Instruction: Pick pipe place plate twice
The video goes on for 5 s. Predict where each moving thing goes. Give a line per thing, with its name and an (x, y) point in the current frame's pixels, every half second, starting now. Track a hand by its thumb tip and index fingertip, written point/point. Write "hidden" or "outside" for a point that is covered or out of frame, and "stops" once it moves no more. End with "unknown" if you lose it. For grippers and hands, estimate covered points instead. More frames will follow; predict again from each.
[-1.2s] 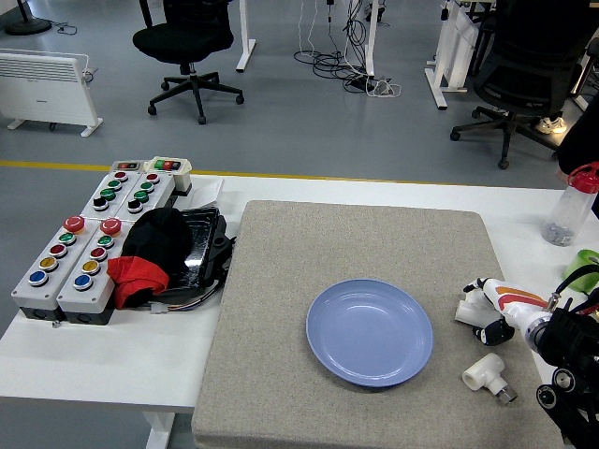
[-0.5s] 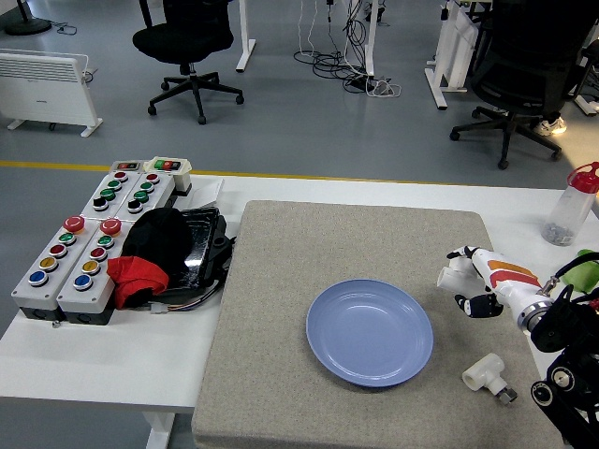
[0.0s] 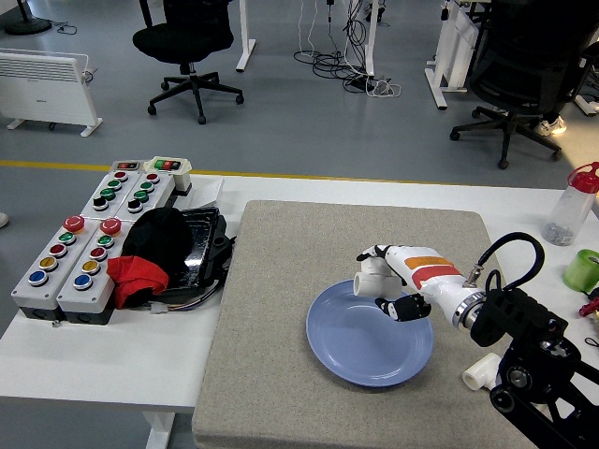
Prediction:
white plastic pipe tee fitting: (376, 280) (351, 321) (351, 331) stops
white pipe valve with metal end: (489, 378) hidden hidden (489, 378) (489, 378) (489, 378) (489, 378) (489, 378) (489, 377) (493, 375) (487, 357)
five-fingered robot hand (right): (376, 300)/(357, 259) (356, 343)/(329, 304) (357, 350)/(332, 300) (364, 344)/(345, 281) (393, 322)/(379, 256) (447, 338)/(431, 270) (481, 375)/(460, 309) (492, 390)/(468, 331) (493, 397)/(468, 344) (499, 392)/(472, 351) (492, 376)/(466, 336)

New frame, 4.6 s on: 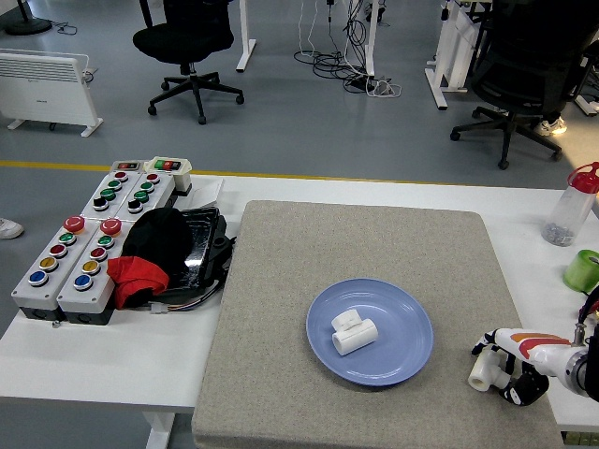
white pipe valve with metal end: (493, 374) (485, 352) (449, 325) (410, 325) (394, 339) stops
five-fingered robot hand (right): (500, 392)/(473, 353) (490, 372)/(465, 332) (454, 344)/(429, 304) (417, 342)/(390, 304) (401, 352)/(371, 309) (398, 329)/(371, 272) (439, 215)/(454, 150) (535, 160)/(560, 122) (567, 185)/(574, 168) (554, 185)/(560, 169) (558, 209)/(563, 193)
human hand (left): outside outside outside outside outside outside outside outside outside (463, 132)/(458, 136) (425, 278)/(407, 308)

